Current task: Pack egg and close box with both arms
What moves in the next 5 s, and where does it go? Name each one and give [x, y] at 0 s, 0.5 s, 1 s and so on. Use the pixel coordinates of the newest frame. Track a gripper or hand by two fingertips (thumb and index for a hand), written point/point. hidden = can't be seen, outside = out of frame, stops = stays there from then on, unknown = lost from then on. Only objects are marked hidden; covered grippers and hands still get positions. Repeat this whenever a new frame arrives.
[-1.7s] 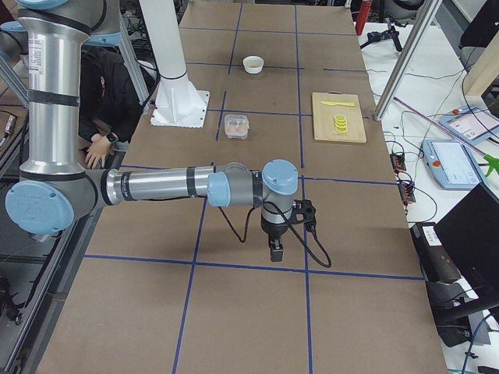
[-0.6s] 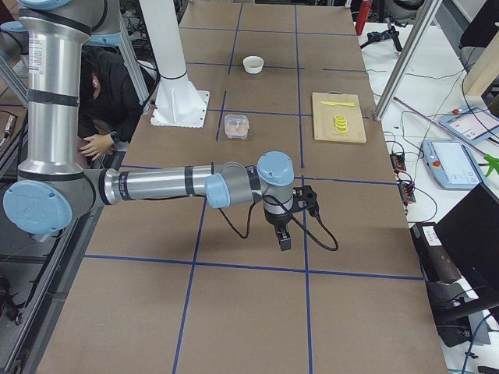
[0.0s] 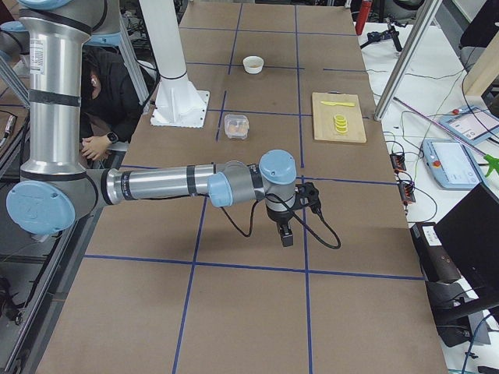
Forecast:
brown egg: [254, 65] [254, 65] [254, 65] [254, 65] [254, 65] [254, 65] [254, 65] [254, 65] [256, 63] [259, 60] [261, 57]
left gripper: outside outside outside [268, 44]/[268, 41] [262, 57]/[261, 54] [257, 66]/[257, 63] [256, 67]/[255, 64] [254, 67]/[254, 64] [255, 65]/[255, 62] [257, 63]/[258, 60] [259, 61]/[260, 57]
human hand on the left: [86, 153]/[87, 164] [85, 153]/[87, 165] [83, 154]/[86, 165] [84, 154]/[88, 165] [88, 151]/[95, 164] [91, 149]/[99, 162] [88, 148]/[97, 160] [86, 148]/[94, 158] [86, 148]/[93, 156] stops

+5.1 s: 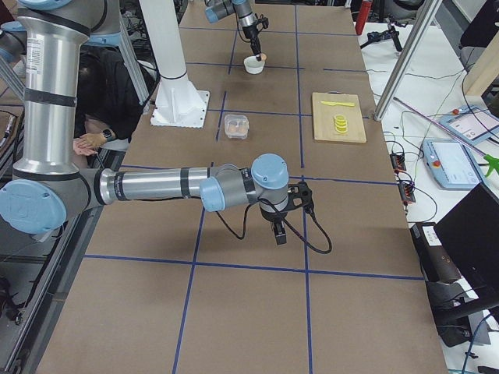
brown egg: [262, 57] [269, 64] [266, 78] [258, 96] [250, 113] [246, 120] [242, 126] stops
left gripper: [259, 61]/[260, 57] [265, 66]/[269, 61] [261, 79]/[269, 75] [252, 98]/[262, 94] [244, 114]/[255, 110] [238, 114]/[253, 112] [237, 110]/[255, 108] [257, 90]/[273, 86] [276, 70]/[291, 64] outside outside
human hand on the left: [85, 146]/[93, 153] [84, 150]/[91, 160] [84, 152]/[91, 163] [84, 152]/[91, 163] [83, 153]/[91, 164] [83, 153]/[91, 163] [83, 153]/[90, 163] [83, 154]/[91, 165] [83, 155]/[91, 166] [83, 154]/[91, 164] [82, 152]/[91, 161]
human hand on the right: [80, 137]/[76, 146] [79, 139]/[76, 149] [80, 139]/[76, 150] [81, 137]/[76, 150] [82, 135]/[76, 150] [83, 136]/[76, 150] [83, 138]/[77, 151] [84, 140]/[79, 153] [84, 142]/[81, 155] [85, 141]/[81, 153] [86, 138]/[79, 149]

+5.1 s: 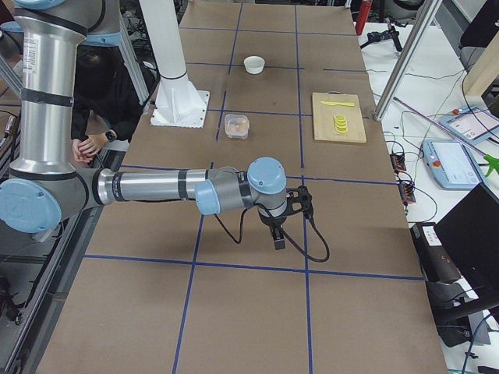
right gripper: [280, 249]/[280, 246] [278, 232]/[278, 230] [276, 215]/[277, 213] [268, 193]/[270, 191] [256, 165]/[258, 164] [244, 137]/[246, 136] [240, 119]/[243, 118] [248, 124]/[251, 123] [262, 158]/[264, 156] [273, 213]/[274, 211] [279, 249]/[281, 247]
human hand on the left: [82, 151]/[90, 161] [88, 146]/[97, 155] [95, 142]/[104, 150] [99, 139]/[107, 148] [100, 139]/[107, 149] [101, 138]/[107, 149] [102, 139]/[107, 150] [98, 139]/[101, 148] [90, 137]/[90, 146] outside outside
human hand on the right: [86, 138]/[79, 148] [89, 142]/[82, 150] [93, 146]/[85, 152] [95, 145]/[89, 150] [97, 139]/[92, 145] [99, 133]/[96, 139] [100, 128]/[99, 135] [97, 133]/[94, 140] [90, 145]/[85, 155] [88, 144]/[84, 156] [87, 143]/[84, 157]

